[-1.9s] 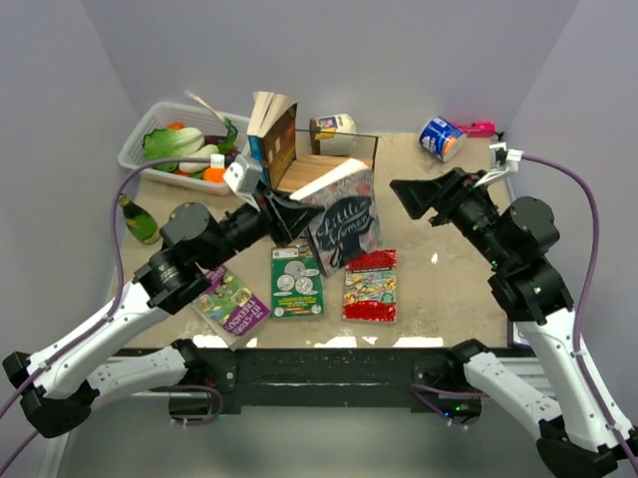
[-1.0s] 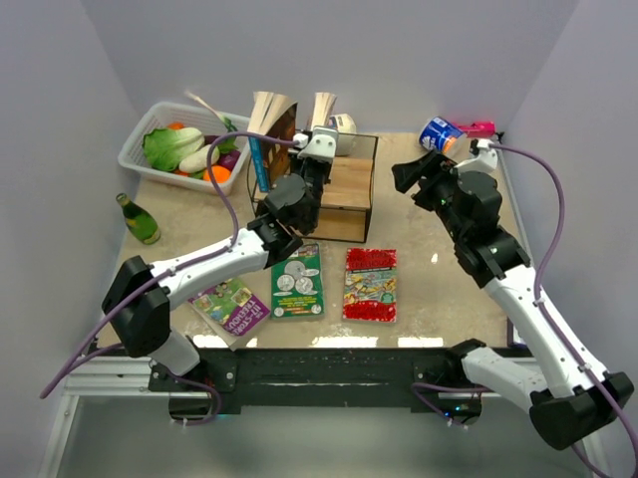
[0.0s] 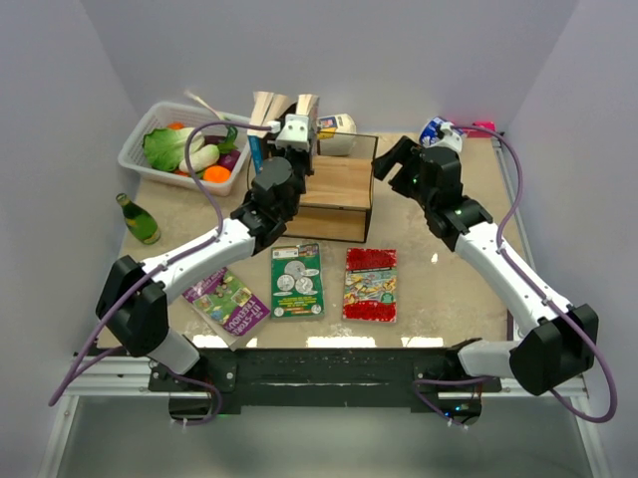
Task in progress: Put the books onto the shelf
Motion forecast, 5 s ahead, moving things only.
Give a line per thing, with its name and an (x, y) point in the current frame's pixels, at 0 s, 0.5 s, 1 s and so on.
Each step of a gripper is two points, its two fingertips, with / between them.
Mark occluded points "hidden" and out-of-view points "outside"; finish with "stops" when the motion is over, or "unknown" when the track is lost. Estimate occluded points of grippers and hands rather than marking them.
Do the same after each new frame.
dark Little Women book: (304, 144) (304, 144) (304, 144) (304, 144) (304, 144) (297, 144) (288, 143) (279, 142) stops
robot's left gripper: (295, 134)/(304, 135) (283, 128)/(307, 130) (266, 129)/(284, 129) (340, 161)/(340, 161) (355, 149)/(355, 149) (343, 161)/(345, 162) (313, 152)/(316, 152) (298, 151)/(303, 151) (305, 162)/(309, 162) (298, 159)/(302, 160) (290, 159)/(295, 159)
robot's right gripper: (375, 161)/(400, 174) (375, 159)/(399, 172) (376, 159)/(400, 171) (377, 161)/(394, 170) (371, 168)/(383, 174) (371, 168)/(379, 172) stops

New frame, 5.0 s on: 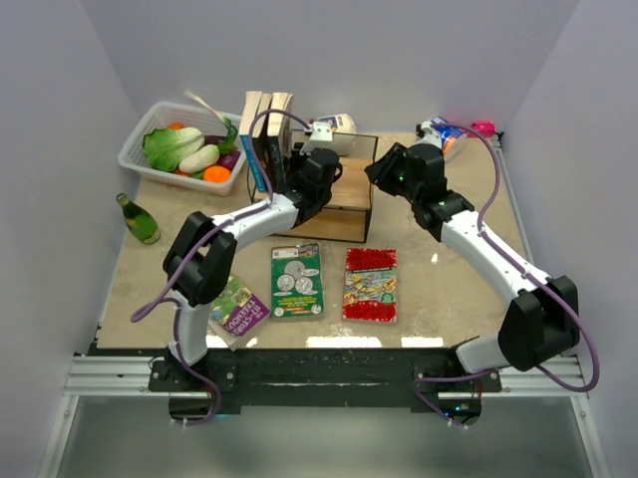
robot's left gripper: (290, 159)/(295, 159) (285, 162)/(291, 162) (285, 158)/(293, 159) (303, 160)/(311, 161) (313, 157)/(322, 159) (292, 162)/(302, 163) (252, 202)/(252, 202) (254, 195)/(254, 195) (266, 194)/(266, 194) (264, 190)/(264, 190) (249, 187)/(249, 187)
robot's right gripper: (368, 168)/(375, 172) (368, 168)/(375, 172) (368, 168)/(376, 172) (368, 168)/(376, 172) (363, 163)/(387, 175) (379, 158)/(398, 168) (376, 168)/(385, 173) (373, 168)/(381, 172) (371, 170)/(377, 173) (370, 170)/(376, 173) (363, 167)/(383, 177)

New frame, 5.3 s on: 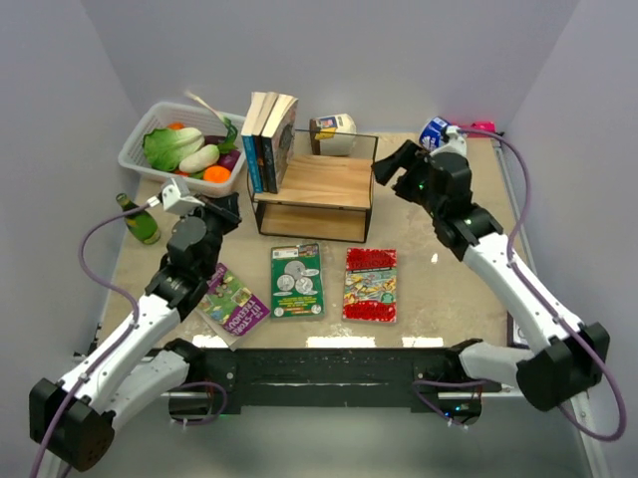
red book: (370, 286) (370, 286) (370, 286) (365, 287) (352, 292) (354, 295) (356, 300) (351, 303) (349, 307) (346, 274) (333, 209)
robot's left gripper: (235, 193)/(235, 193) (256, 273)/(256, 273) (296, 292)/(296, 292) (339, 296)/(339, 296) (344, 295)/(344, 295) (328, 291)/(328, 291) (306, 303)/(321, 306) (323, 299)/(332, 304) (330, 306)/(332, 306) (326, 262)/(328, 265) (313, 174)/(320, 175)
robot's right gripper: (375, 164)/(399, 177) (370, 239)/(391, 246) (382, 267)/(409, 280) (369, 262)/(389, 272) (365, 277)/(365, 278) (371, 277)/(371, 277) (374, 279)/(375, 279) (367, 281)/(368, 281) (363, 289)/(364, 289) (372, 244)/(392, 241) (390, 184)/(415, 194)

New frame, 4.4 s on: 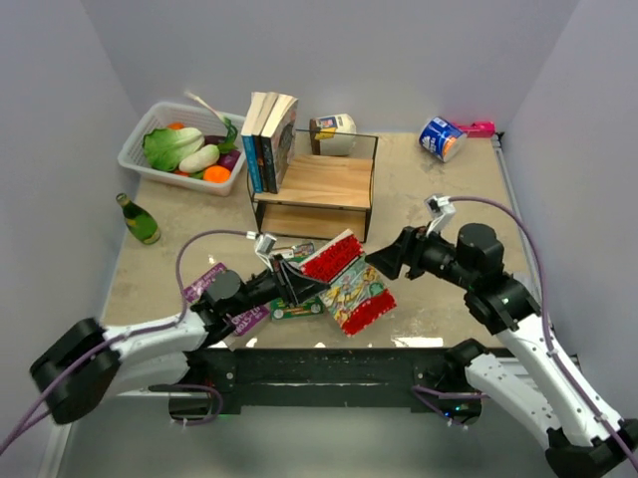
red book: (348, 283) (335, 219) (322, 154) (313, 141) (304, 142) (295, 143) stops
robot's left gripper: (327, 281)/(329, 283) (313, 187)/(319, 189) (315, 145)/(322, 147) (298, 139)/(305, 140) (296, 147)/(303, 148) (285, 149)/(292, 149) (282, 147)/(289, 147) (278, 149)/(290, 149) (274, 147)/(292, 147) (263, 139)/(282, 138) (268, 146)/(285, 145)
robot's right gripper: (367, 256)/(385, 250) (387, 194)/(412, 203) (382, 162)/(406, 175) (374, 163)/(395, 173) (370, 163)/(391, 173) (370, 161)/(390, 171) (368, 163)/(388, 173) stops

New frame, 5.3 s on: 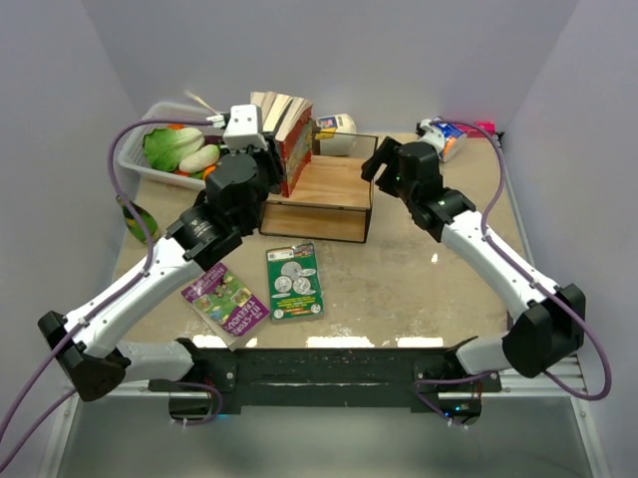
green book: (294, 282) (294, 282) (295, 282) (295, 282) (295, 282) (298, 293) (305, 306) (314, 307) (315, 304) (315, 291) (313, 281)
robot's left gripper: (260, 144)/(277, 143) (248, 217)/(259, 217) (257, 278)/(268, 277) (265, 286)/(273, 284) (270, 286)/(277, 283) (266, 288)/(274, 286) (258, 282)/(278, 275) (283, 292)/(297, 290) (294, 282)/(302, 286) (287, 280)/(294, 287) (287, 280)/(295, 287)
robot's right gripper: (365, 164)/(390, 176) (396, 217)/(418, 224) (346, 266)/(366, 270) (317, 259)/(336, 262) (303, 264)/(316, 265) (306, 267)/(307, 267) (314, 283)/(315, 283) (321, 284)/(322, 284) (319, 283)/(319, 283) (323, 267)/(323, 267) (322, 259)/(322, 259)

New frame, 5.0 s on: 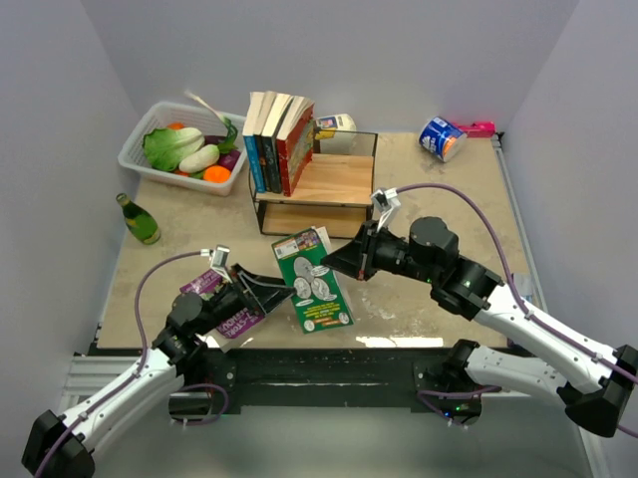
green book: (313, 280) (308, 281) (308, 245) (316, 164) (319, 141) (320, 130) (315, 140) (310, 146) stops
robot's left gripper: (287, 281)/(295, 288) (295, 272)/(296, 282) (298, 247)/(300, 253) (300, 149)/(308, 152) (319, 128)/(329, 131) (311, 122)/(320, 124) (306, 131)/(315, 133) (302, 138)/(311, 140) (293, 135)/(315, 138) (285, 127)/(310, 130) (307, 130)/(312, 131)
robot's right gripper: (322, 259)/(323, 259) (320, 268)/(320, 268) (328, 238)/(345, 228) (376, 178)/(407, 184) (387, 148)/(417, 161) (365, 154)/(392, 165) (369, 160)/(391, 168) (367, 160)/(386, 166) stops

